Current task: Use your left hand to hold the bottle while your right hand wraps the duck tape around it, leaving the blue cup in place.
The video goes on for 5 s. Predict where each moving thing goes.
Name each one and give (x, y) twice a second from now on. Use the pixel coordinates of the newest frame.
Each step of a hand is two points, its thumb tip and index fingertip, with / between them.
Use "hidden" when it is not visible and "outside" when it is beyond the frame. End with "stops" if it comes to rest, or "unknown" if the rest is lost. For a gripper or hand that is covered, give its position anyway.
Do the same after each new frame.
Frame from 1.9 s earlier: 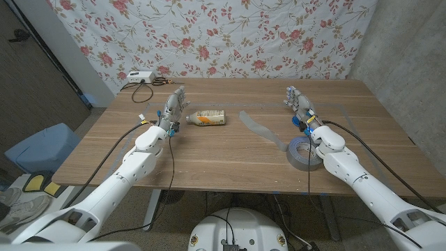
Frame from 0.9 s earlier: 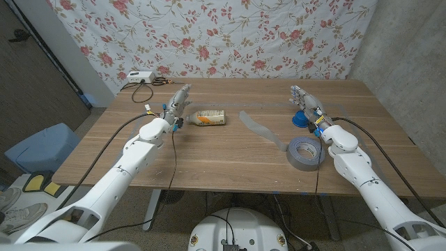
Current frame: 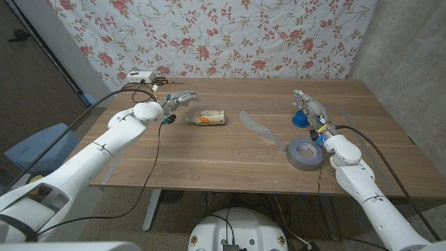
left robot hand: (190, 105)/(200, 98) (195, 104)/(201, 106) (194, 103)/(198, 110) (192, 105)/(194, 112) (192, 106)/(194, 113) (193, 110)/(194, 112) (193, 116)/(195, 112) (194, 121)/(197, 112) (197, 124)/(198, 112) (200, 127)/(200, 112) (204, 126)/(202, 111)

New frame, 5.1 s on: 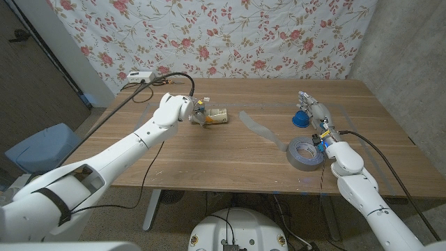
plastic bottle with orange and cream label: (210, 116) (213, 112) (216, 107) (219, 104) (221, 103) (223, 102) stops
left robot hand: (204, 126)/(202, 111) (208, 121)/(205, 107) (210, 114)/(208, 102) (212, 111)/(210, 98) (214, 110)/(212, 97) (216, 110)/(214, 97) stops
right robot hand: (297, 105)/(300, 92) (299, 105)/(302, 91) (304, 106)/(305, 93) (311, 112)/(310, 101) (313, 117)/(310, 111) (315, 124)/(311, 121) (314, 131)/(310, 128) (314, 139)/(310, 135) (310, 141)/(305, 140) (306, 142)/(299, 145) (306, 145)/(297, 147)

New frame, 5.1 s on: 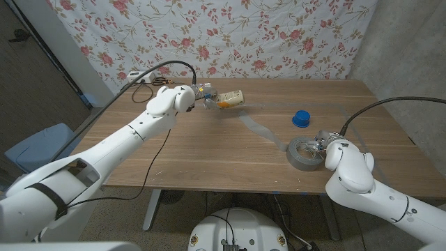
gray duct tape roll: (305, 153) (305, 154) (305, 157) (306, 154) (310, 139) (312, 122) (313, 108) (308, 90) (298, 72) (290, 59) (285, 52)
right robot hand: (306, 146)/(297, 147) (309, 149)/(302, 148) (311, 151)/(309, 152) (311, 151)/(318, 149) (314, 137)/(324, 133) (318, 122)/(328, 110) (320, 109)/(329, 93) (315, 92)/(326, 74) (305, 76)/(315, 55) (297, 64)/(306, 42) (292, 55)/(300, 34)

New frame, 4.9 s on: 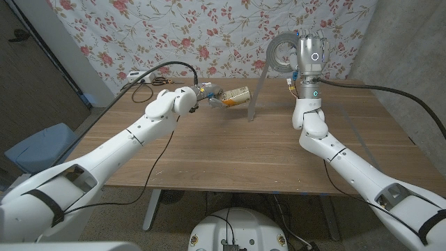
plastic bottle with orange and cream label: (231, 98) (233, 98) (238, 96) (241, 96) (243, 95) (244, 95) (245, 94) (246, 93) (244, 90) (240, 84) (237, 74)
gray duct tape roll: (286, 53) (282, 50) (283, 46) (283, 39) (280, 32) (273, 28) (268, 26) (264, 21) (259, 18) (256, 19) (259, 22)
left robot hand: (224, 106)/(222, 91) (227, 106)/(224, 91) (231, 105)/(227, 90) (234, 105)/(230, 89) (236, 104)/(232, 89) (238, 104)/(233, 88) (240, 104)/(234, 88) (242, 104)/(235, 87) (241, 102)/(234, 86) (239, 96)/(231, 81) (236, 87)/(226, 75)
right robot hand: (293, 56)/(301, 35) (289, 51)/(296, 33) (287, 48)/(294, 28) (287, 42)/(295, 22) (283, 36)/(292, 15) (277, 32)/(286, 9) (272, 29)/(279, 6) (268, 25)/(273, 2) (263, 21)/(267, 0) (260, 22)/(263, 0) (263, 24)/(268, 1)

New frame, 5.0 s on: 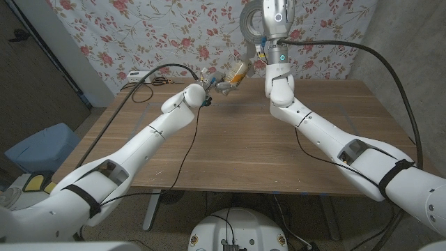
plastic bottle with orange and cream label: (237, 74) (235, 69) (239, 69) (242, 69) (246, 69) (252, 68) (254, 65) stops
gray duct tape roll: (259, 22) (262, 26) (265, 30) (267, 34) (271, 37) (281, 35) (286, 37) (289, 38) (292, 41) stops
left robot hand: (236, 87)/(226, 75) (237, 82)/(228, 74) (241, 80)/(235, 75) (244, 77)/(243, 77) (248, 75)/(249, 78) (249, 74)/(252, 80) (249, 69)/(255, 80) (247, 68)/(254, 80) (242, 74)/(252, 78) (245, 75)/(256, 77) (250, 74)/(261, 76)
right robot hand: (263, 24)/(268, 1) (267, 29)/(272, 6) (270, 34)/(276, 11) (272, 38)/(280, 15) (277, 41)/(285, 19) (287, 41)/(298, 20) (291, 43)/(304, 24) (295, 46)/(309, 27) (300, 50)/(313, 31) stops

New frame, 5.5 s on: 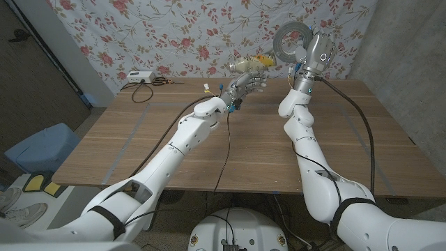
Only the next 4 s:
plastic bottle with orange and cream label: (253, 63) (258, 69) (261, 72) (261, 71) (266, 71) (268, 71) (265, 68) (260, 68) (259, 65)
gray duct tape roll: (293, 42) (293, 42) (294, 42) (295, 40) (295, 39) (293, 38) (289, 35) (283, 33) (281, 32)
left robot hand: (255, 73)/(266, 76) (259, 71)/(256, 62) (256, 71)/(260, 48) (251, 74)/(248, 40) (257, 74)/(245, 50) (262, 74)/(246, 59) (267, 75)/(255, 64) (270, 71)/(256, 66) (270, 70)/(258, 67)
right robot hand: (300, 51)/(315, 33) (300, 51)/(314, 33) (301, 50)/(315, 32) (303, 49)/(318, 31) (302, 48)/(317, 31) (301, 47)/(316, 30) (296, 44)/(311, 26) (291, 43)/(305, 24) (289, 41)/(303, 22)

